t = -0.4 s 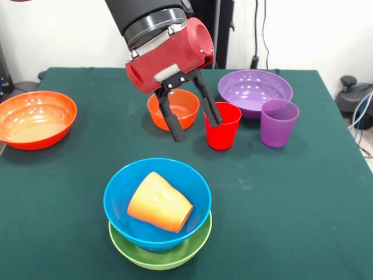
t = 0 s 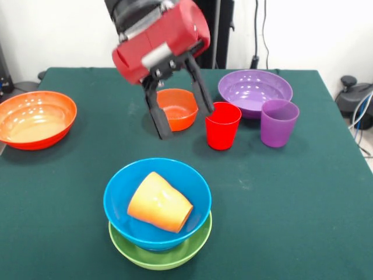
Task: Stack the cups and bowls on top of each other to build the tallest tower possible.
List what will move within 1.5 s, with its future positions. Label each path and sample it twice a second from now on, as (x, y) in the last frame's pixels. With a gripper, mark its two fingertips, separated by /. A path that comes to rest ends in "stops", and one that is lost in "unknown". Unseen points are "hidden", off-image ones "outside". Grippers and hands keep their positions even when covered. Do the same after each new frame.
gripper: (204, 113)/(173, 130) (210, 78)/(172, 103) (221, 105)/(185, 124) (218, 122)/(183, 137)

